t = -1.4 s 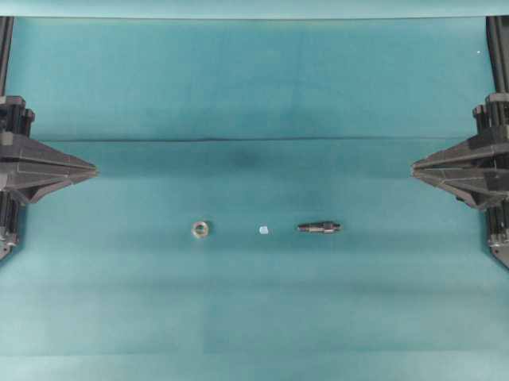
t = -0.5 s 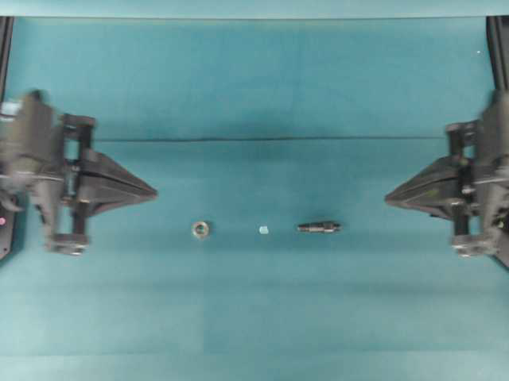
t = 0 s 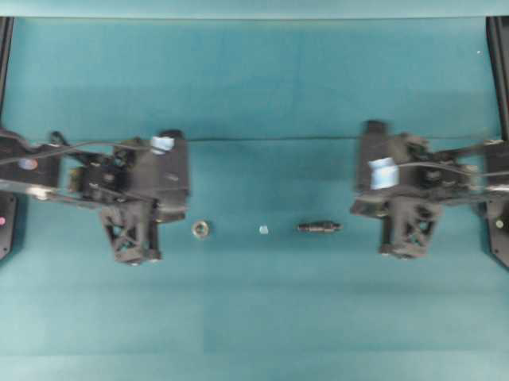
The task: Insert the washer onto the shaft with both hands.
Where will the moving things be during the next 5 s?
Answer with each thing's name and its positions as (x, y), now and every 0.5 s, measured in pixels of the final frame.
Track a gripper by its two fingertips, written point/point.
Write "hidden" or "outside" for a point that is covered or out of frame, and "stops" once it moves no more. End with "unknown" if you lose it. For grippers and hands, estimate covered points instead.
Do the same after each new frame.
robot's left gripper: (188, 215)/(188, 216) (198, 226)/(198, 227) (205, 223)/(205, 232) (208, 209)/(204, 257) stops
robot's right gripper: (355, 209)/(355, 209) (339, 213)/(339, 213) (334, 220)/(333, 205) (333, 240)/(331, 190) (331, 246)/(329, 198) (330, 250)/(328, 201) stops

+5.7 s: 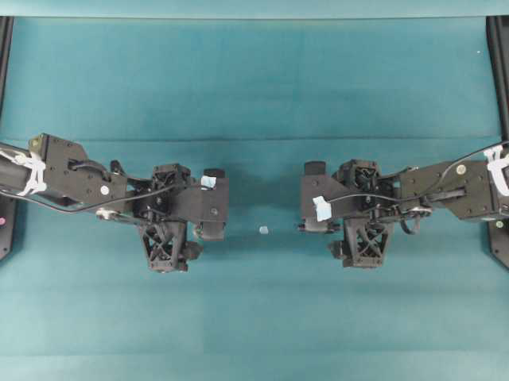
silver metal washer: (200, 229) (200, 229) (200, 227) (200, 225) (201, 224) (208, 219) (216, 214) (227, 211) (238, 208) (246, 209) (251, 215)
dark metal shaft: (319, 227) (319, 227) (319, 225) (317, 220) (314, 220) (305, 221) (295, 221) (289, 220) (283, 219) (282, 219) (286, 221)
robot's left gripper: (208, 208)/(207, 251) (208, 207)/(207, 251) (212, 218)/(212, 237) (210, 219)/(210, 237) (211, 220)/(211, 238) (216, 213)/(216, 232) (220, 203)/(220, 223) (232, 187)/(233, 208) (240, 190)/(241, 211) (246, 196)/(246, 215) (252, 205)/(253, 223)
robot's right gripper: (330, 249)/(328, 203) (329, 249)/(327, 202) (328, 237)/(327, 215) (327, 221)/(327, 216) (325, 224)/(325, 219) (316, 222)/(316, 217) (304, 224)/(304, 219) (301, 222)/(301, 216) (295, 223)/(295, 218) (288, 225)/(288, 220) (297, 227)/(297, 222)

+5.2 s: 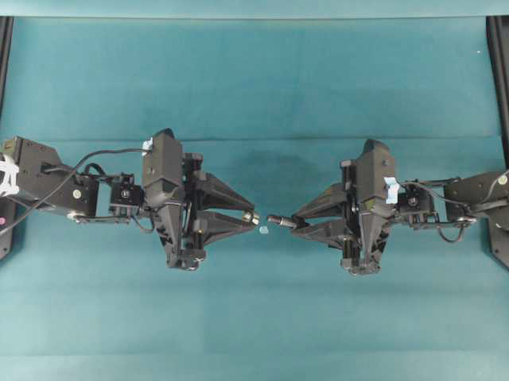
silver metal washer: (253, 217) (258, 212) (262, 212) (261, 215) (265, 212) (270, 207) (277, 206) (273, 208) (272, 209) (271, 211) (272, 215)
dark metal shaft: (288, 221) (286, 221) (283, 220) (281, 220) (278, 217) (276, 213) (276, 207) (269, 208) (266, 208) (268, 211) (271, 214)
robot's left gripper: (253, 204)/(254, 223) (259, 199)/(260, 218) (262, 197)/(264, 216) (260, 204)/(261, 223) (270, 201)/(271, 220) (273, 203)/(274, 222) (277, 206)/(279, 225) (265, 210)/(267, 228) (267, 206)/(269, 224) (268, 204)/(270, 222) (270, 192)/(275, 228)
robot's right gripper: (297, 227)/(297, 222) (295, 227)/(295, 221) (290, 226)/(290, 221) (288, 224)/(289, 219) (282, 221)/(282, 216) (280, 218)/(281, 213) (275, 216)/(276, 211) (273, 215)/(273, 209) (273, 213)/(274, 208) (276, 218)/(276, 213) (276, 219)/(276, 213)

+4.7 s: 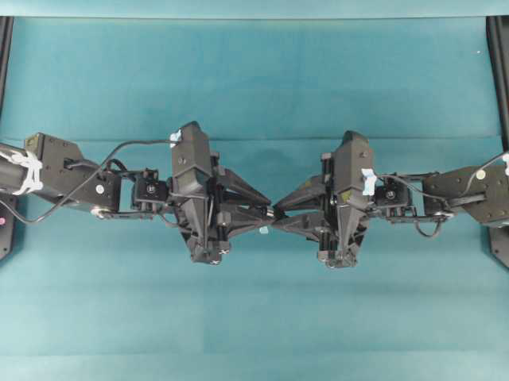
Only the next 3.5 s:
silver metal washer: (270, 214) (274, 216) (277, 218) (281, 221) stops
dark metal shaft: (269, 213) (273, 215) (276, 218) (280, 221) stops
robot's left gripper: (268, 202)/(271, 220) (270, 192)/(276, 228) (257, 190)/(263, 227) (226, 189)/(229, 227) stops
robot's right gripper: (276, 219)/(276, 213) (276, 219)/(276, 213) (279, 220)/(279, 215) (288, 225)/(288, 220) stops

